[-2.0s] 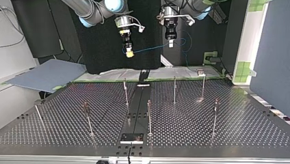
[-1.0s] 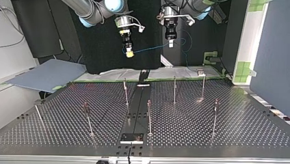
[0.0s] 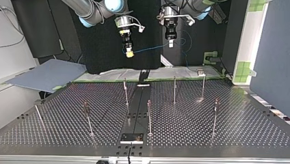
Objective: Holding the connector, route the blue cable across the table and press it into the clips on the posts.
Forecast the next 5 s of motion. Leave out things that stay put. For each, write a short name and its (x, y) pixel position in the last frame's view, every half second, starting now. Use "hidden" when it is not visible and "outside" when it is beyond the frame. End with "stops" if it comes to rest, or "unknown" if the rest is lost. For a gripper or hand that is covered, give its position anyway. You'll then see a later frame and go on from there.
robot's left gripper: (171, 47) (171, 47) (171, 47) (171, 47) (171, 47) (171, 47) (171, 47) (171, 47) (175, 42) (177, 41) (177, 43)
robot's right gripper: (130, 54) (130, 54) (130, 54) (130, 54) (130, 54) (130, 54) (130, 54) (130, 54) (132, 51) (131, 47) (136, 55)

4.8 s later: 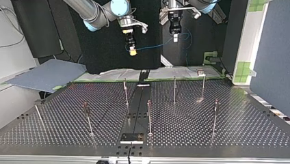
blue cable: (176, 43) (179, 51) (182, 58) (185, 66) (191, 70) (197, 74) (201, 78) (207, 84) (208, 90) (209, 92) (209, 95)
yellow connector: (133, 53) (139, 60) (146, 67) (152, 74) (158, 78) (164, 83) (170, 88) (175, 96) (178, 106) (179, 107) (179, 109)
robot's left gripper: (176, 41) (182, 50) (191, 59) (201, 67) (214, 78) (223, 84) (227, 90) (237, 97) (237, 101) (238, 108) (239, 114)
robot's right gripper: (133, 51) (140, 60) (144, 69) (153, 72) (161, 75) (165, 81) (170, 85) (175, 93) (178, 103) (181, 105) (180, 106)

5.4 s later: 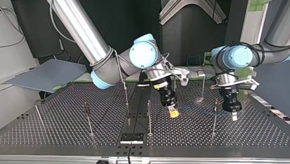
blue cable: (208, 98) (208, 99) (208, 99) (208, 95) (208, 91) (207, 91) (206, 94) (206, 96) (206, 96) (205, 95) (204, 94)
yellow connector: (174, 114) (172, 117) (171, 118) (174, 111) (177, 105) (175, 104) (170, 109) (166, 111) stops
robot's left gripper: (236, 120) (236, 121) (238, 120) (243, 113) (237, 104) (233, 109) (234, 117) (234, 120) (234, 113) (231, 105) (224, 94)
robot's right gripper: (175, 110) (170, 113) (173, 117) (180, 111) (181, 97) (176, 100) (170, 105) (166, 108) stops

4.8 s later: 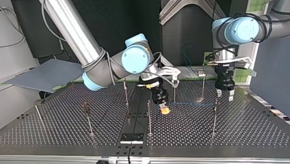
blue cable: (204, 94) (204, 94) (204, 94) (204, 94) (204, 94) (205, 95) (206, 96) (206, 93) (205, 90) (203, 85) (203, 81)
yellow connector: (165, 111) (165, 111) (164, 111) (164, 110) (164, 110) (164, 110) (164, 110) (165, 108) (164, 102) (162, 95) (160, 88)
robot's left gripper: (227, 98) (221, 90) (212, 92) (207, 104) (200, 112) (196, 114) (199, 114) (200, 108) (199, 100) (192, 85) (193, 74)
robot's right gripper: (166, 107) (166, 107) (165, 107) (165, 107) (165, 107) (165, 106) (165, 106) (166, 105) (164, 99) (163, 92) (161, 84)

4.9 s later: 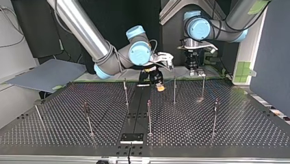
blue cable: (203, 81) (203, 82) (203, 83) (203, 84) (202, 85) (201, 87) (202, 87) (201, 86) (200, 84) stops
yellow connector: (160, 88) (158, 87) (156, 85) (154, 83) (150, 86) (144, 90) (142, 92) (142, 91) (143, 90) stops
robot's left gripper: (192, 75) (192, 74) (186, 79) (185, 81) (187, 86) (189, 95) (190, 95) (191, 89) (186, 78) (177, 72) (165, 72)
robot's right gripper: (161, 86) (159, 78) (155, 79) (154, 81) (150, 83) (145, 87) (142, 89) (143, 89) (144, 87) stops

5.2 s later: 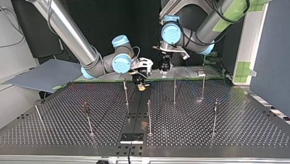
blue cable: (198, 84) (198, 84) (198, 84) (198, 84) (198, 84) (198, 84) (197, 84) (196, 85) (193, 87) (191, 89) (189, 91)
yellow connector: (142, 88) (142, 88) (142, 88) (141, 88) (141, 90) (140, 92) (138, 97) (135, 99) (130, 101) (125, 106) (122, 113)
robot's left gripper: (163, 75) (159, 81) (157, 87) (158, 87) (160, 87) (160, 88) (162, 86) (165, 92) (166, 101) (164, 105) (165, 112)
robot's right gripper: (142, 85) (143, 84) (143, 84) (142, 85) (142, 85) (141, 89) (139, 93) (137, 95) (133, 97) (128, 100) (126, 107)

